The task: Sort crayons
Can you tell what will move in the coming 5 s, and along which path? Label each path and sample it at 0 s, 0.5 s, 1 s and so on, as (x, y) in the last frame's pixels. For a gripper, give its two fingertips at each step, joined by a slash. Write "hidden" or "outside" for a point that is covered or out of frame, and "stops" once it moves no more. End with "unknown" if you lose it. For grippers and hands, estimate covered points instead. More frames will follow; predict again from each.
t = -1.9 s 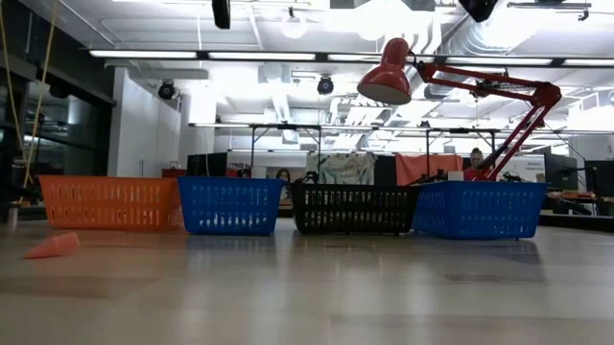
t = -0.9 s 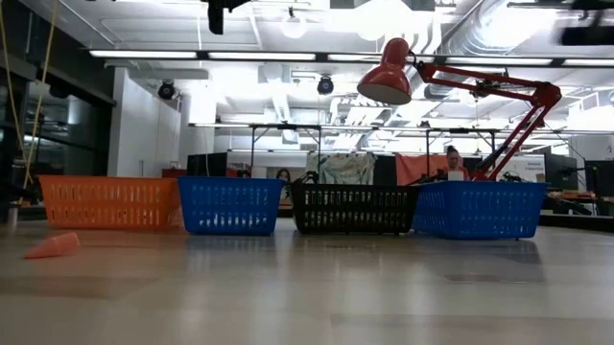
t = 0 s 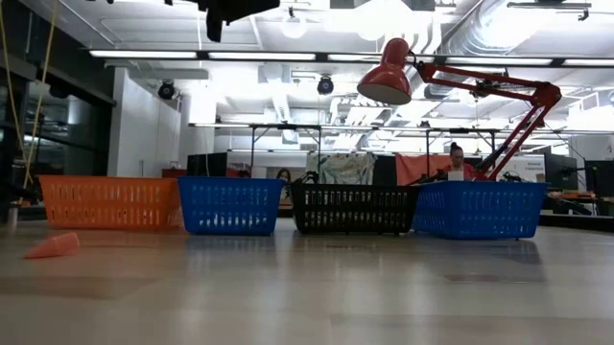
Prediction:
dark gray crayon: hidden hidden hidden hidden hidden hidden hidden hidden (351, 15) (330, 1) (299, 27)
robot's left gripper: (280, 1)/outside (280, 4)/outside (280, 5)/outside (279, 8)/outside (279, 8)/outside (279, 8)/outside (279, 2)/outside outside outside stops
robot's right gripper: outside outside outside outside outside outside outside (470, 74)/(470, 74) (357, 11)/(357, 11) outside outside

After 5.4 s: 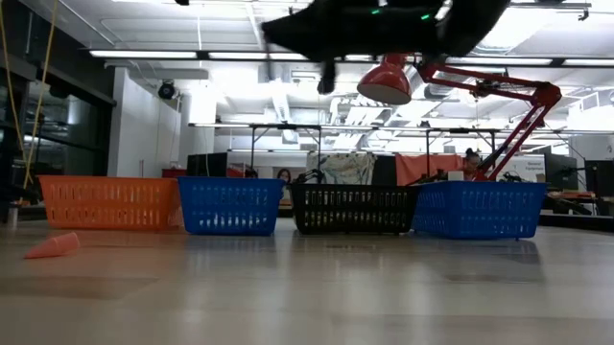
dark gray crayon: (268, 53) (183, 56) (144, 80) (156, 133) hidden hidden hidden hidden hidden hidden hidden
robot's right gripper: (263, 31)/(263, 31) (181, 18)/(181, 18) (148, 75)/(148, 75) (154, 102)/(158, 108) (186, 88)/(197, 106) (360, 133)/(359, 147) (413, 99)/(419, 113) (390, 174)/(403, 176) (384, 218)/(397, 219) (392, 223)/(402, 222) (404, 231)/(404, 230)

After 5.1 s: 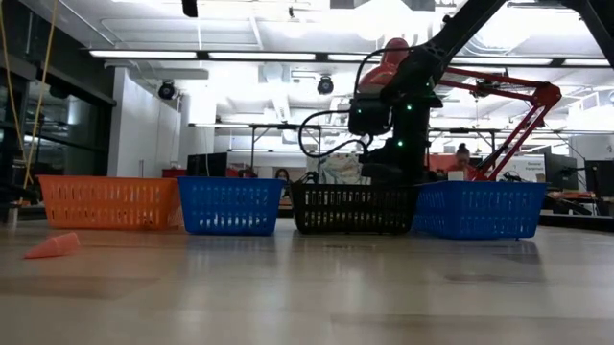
thin dark crayon: hidden (391, 124) (387, 2) (387, 1) (295, 39) (204, 78) hidden hidden hidden hidden hidden
robot's right gripper: (402, 227)/(403, 227) (385, 123)/(386, 123) outside outside (326, 53)/(326, 53) (206, 66)/(206, 66) (146, 128)/(148, 130) (149, 118)/(159, 132) (282, 105)/(284, 117) outside/(351, 9) outside

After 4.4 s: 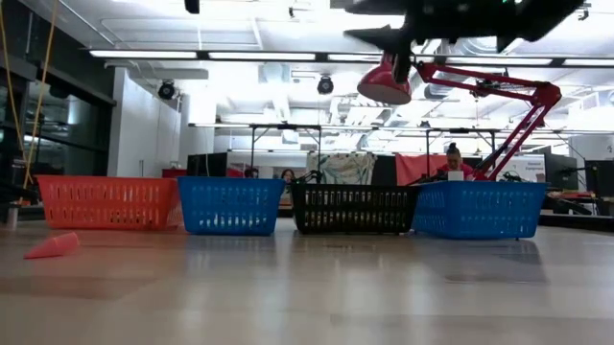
robot's left gripper: outside outside (237, 59)/(244, 52) (172, 164)/(182, 163) (154, 202)/(164, 203) (157, 209)/(167, 209) (159, 212)/(169, 213) (166, 215)/(170, 216) (166, 217)/(166, 217) (173, 199)/(173, 199) (198, 140)/(198, 140)
robot's right gripper: (347, 12)/(346, 29) outside outside outside (353, 22)/(354, 37) (353, 31)/(355, 45) (354, 37)/(356, 49) stops

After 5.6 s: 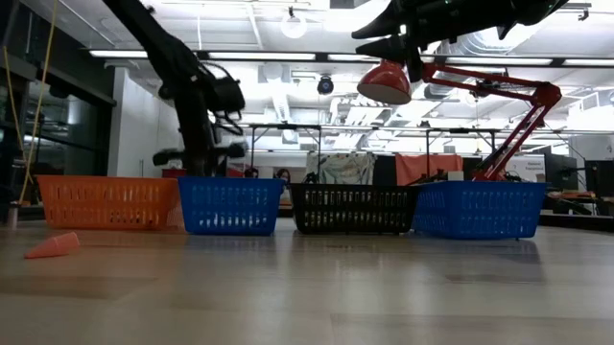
dark crayon: hidden hidden hidden hidden hidden hidden hidden (264, 2) (257, 40) (248, 100) (247, 136)
robot's left gripper: (211, 189)/(211, 189) (202, 207)/(216, 207) (200, 220)/(214, 220) (195, 221)/(197, 221) (198, 213)/(198, 213) (222, 162)/(222, 162) (282, 50)/(282, 50) outside outside (270, 96)/(270, 95) (272, 121)/(272, 120)
robot's right gripper: (354, 38)/(357, 50) (355, 44)/(358, 56) (355, 46)/(359, 59) (356, 48)/(359, 61) (356, 48)/(359, 61) (356, 48)/(359, 61) (354, 33)/(355, 47) outside outside outside outside

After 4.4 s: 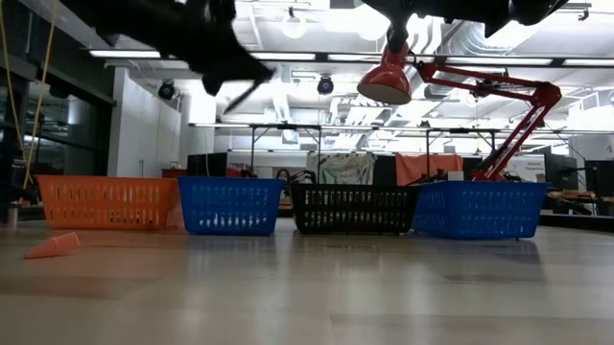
dark crayon: (248, 91) (247, 136) hidden hidden hidden hidden hidden hidden hidden hidden hidden
robot's left gripper: (271, 75)/(271, 74) (272, 126)/(272, 125) (217, 137)/(217, 137) (154, 169)/(153, 168) (227, 78)/(230, 71) (242, 41)/(248, 32) (235, 40)/(241, 32) stops
robot's right gripper: outside outside outside/(353, 6) outside/(353, 9) outside/(352, 10) outside/(352, 11) (364, 78)/(371, 84) (391, 177)/(401, 178) (385, 203)/(396, 206) (381, 210)/(382, 211) (387, 218)/(387, 218)

